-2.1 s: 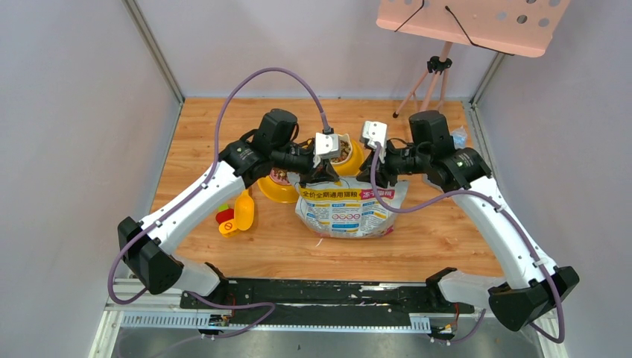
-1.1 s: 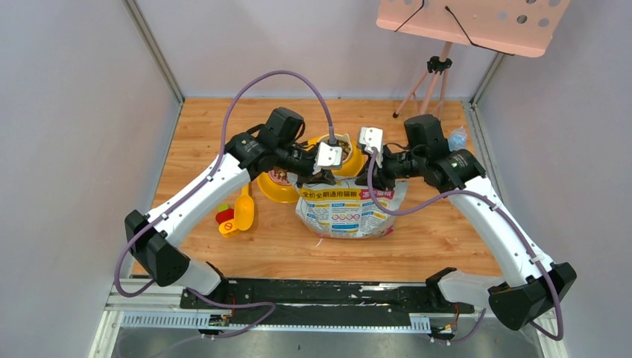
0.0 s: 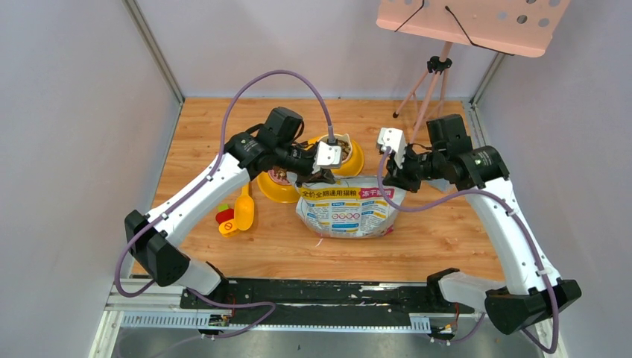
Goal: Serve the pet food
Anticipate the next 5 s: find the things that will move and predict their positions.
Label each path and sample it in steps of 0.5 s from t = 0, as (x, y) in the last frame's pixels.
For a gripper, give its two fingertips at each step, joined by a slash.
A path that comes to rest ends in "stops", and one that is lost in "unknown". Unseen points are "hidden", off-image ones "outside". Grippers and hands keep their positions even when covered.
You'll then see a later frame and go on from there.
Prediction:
robot's left gripper: (334, 182)/(334, 182) (333, 183)/(333, 183) (334, 180)/(334, 185) (336, 184)/(336, 184) (337, 183)/(337, 183) (332, 183)/(332, 185) (323, 182)/(323, 183) (309, 179)/(308, 183) (300, 180)/(300, 181) stops
robot's right gripper: (384, 182)/(385, 180) (393, 186)/(393, 185) (386, 189)/(388, 177) (358, 186)/(359, 175) (353, 182)/(353, 181) stops

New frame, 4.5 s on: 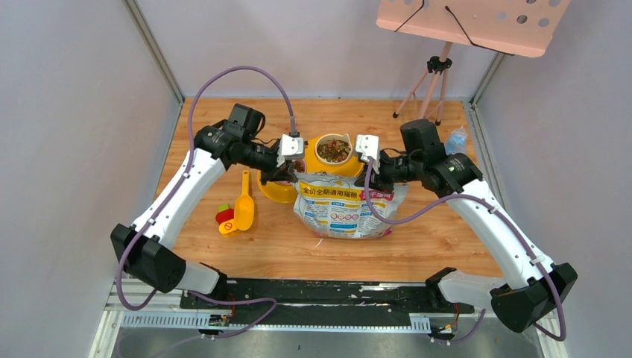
robot's left gripper: (296, 180)/(296, 180) (297, 180)/(297, 180) (299, 177)/(299, 177) (299, 177)/(299, 177) (311, 178)/(311, 178) (315, 180)/(315, 180) (313, 179)/(313, 179) (311, 178)/(311, 178) (311, 179)/(311, 179) (310, 178)/(310, 178) (308, 173)/(308, 181)
robot's right gripper: (356, 183)/(356, 182) (356, 184)/(357, 180) (332, 184)/(335, 171) (310, 176)/(311, 174) (311, 177)/(311, 175) (330, 181)/(330, 178) (356, 183)/(358, 176) (368, 182)/(369, 180) (382, 184)/(382, 183) (400, 181)/(400, 179) (397, 182)/(401, 170)

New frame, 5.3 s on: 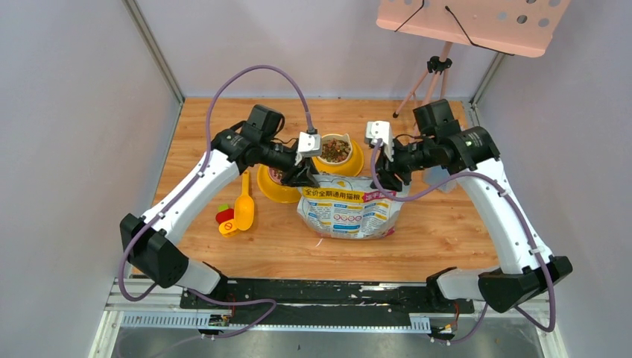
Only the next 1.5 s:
robot's left gripper: (320, 179)/(319, 186) (321, 181)/(321, 181) (302, 160)/(304, 173) (266, 113)/(286, 132)
robot's right gripper: (372, 186)/(373, 172) (362, 182)/(363, 181) (387, 177)/(392, 164) (423, 125)/(448, 114)

